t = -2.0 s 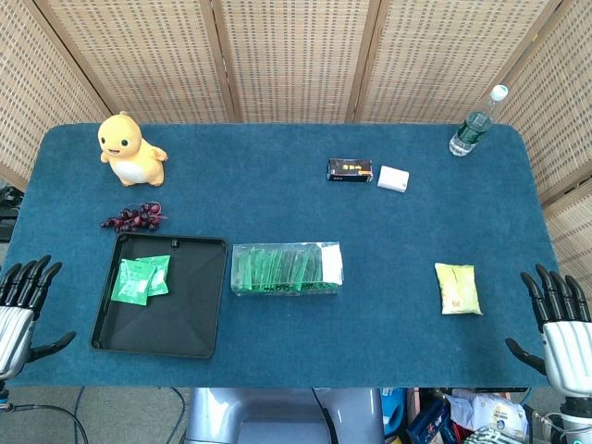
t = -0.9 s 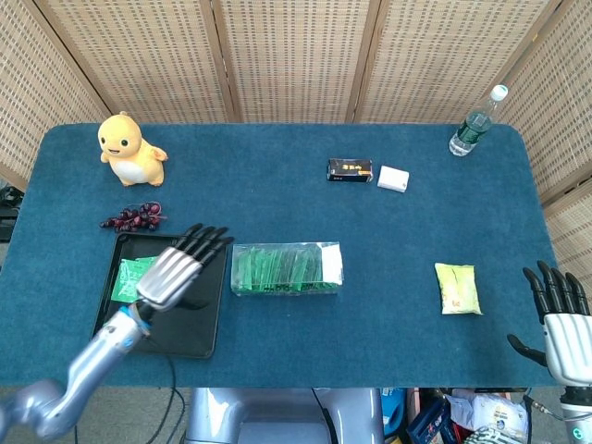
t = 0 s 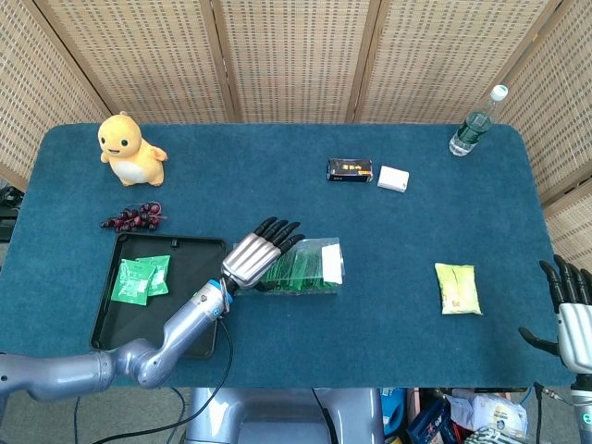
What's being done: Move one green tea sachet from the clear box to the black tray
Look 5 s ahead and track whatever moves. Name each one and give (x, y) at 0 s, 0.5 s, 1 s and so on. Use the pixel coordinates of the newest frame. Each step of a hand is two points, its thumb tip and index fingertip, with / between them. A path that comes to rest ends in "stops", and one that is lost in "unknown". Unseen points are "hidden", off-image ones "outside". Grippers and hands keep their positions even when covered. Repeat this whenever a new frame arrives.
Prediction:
clear plastic box with hinged lid: (287, 266) (287, 267) (287, 262) (287, 261) (287, 259) (286, 254) (285, 248) stops
left robot hand: (276, 284)/(304, 237) (276, 267)/(297, 237) (267, 236)/(282, 211) (259, 237)/(268, 222) (256, 236)/(263, 221) (248, 229)/(264, 194) (248, 220)/(266, 180) (268, 249)/(279, 239) (291, 259)/(301, 250) (304, 263)/(319, 247) (302, 260)/(315, 247)

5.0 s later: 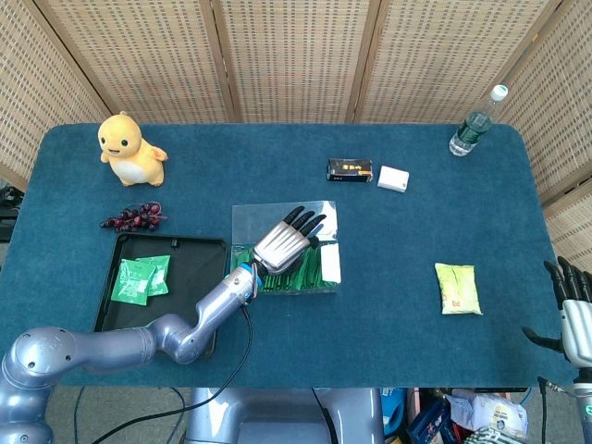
green tea sachet: (300, 269) (300, 269) (300, 269) (300, 269) (300, 269) (300, 269) (300, 268) (299, 265) (298, 258) (291, 246) (242, 234)
left robot hand: (302, 260)/(314, 247) (301, 261)/(312, 249) (301, 261)/(312, 250) (301, 260)/(311, 249) (301, 260)/(310, 249) (301, 259)/(308, 250) (299, 258)/(307, 250) (297, 255)/(305, 247) (296, 248)/(304, 239) (284, 237)/(291, 228) (230, 228)/(240, 218)
right robot hand: (523, 327)/(545, 262) (523, 327)/(544, 262) (523, 327)/(544, 262) (523, 327)/(544, 262) (522, 327)/(543, 262) (522, 327)/(542, 262) (521, 328)/(542, 262) (521, 328)/(541, 263) (519, 329)/(540, 263) (517, 331)/(536, 264) (512, 333)/(530, 266)

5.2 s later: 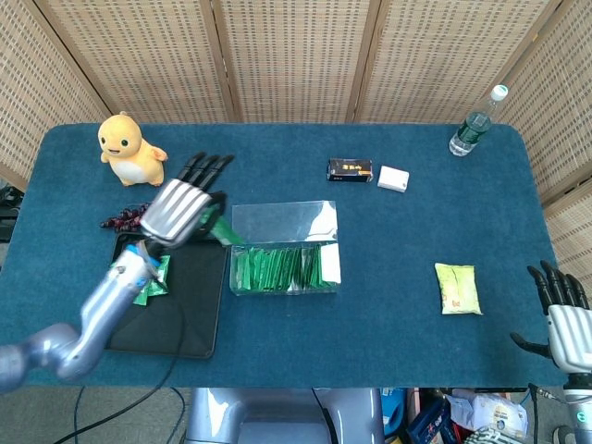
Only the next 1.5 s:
green tea sachet: (222, 229) (108, 268) (118, 277) (123, 277)
left robot hand: (209, 225)/(219, 214) (95, 265)/(105, 253) (105, 275)/(108, 222) (84, 288)/(67, 219)
right robot hand: (511, 334)/(528, 266) (503, 338)/(516, 270) stops

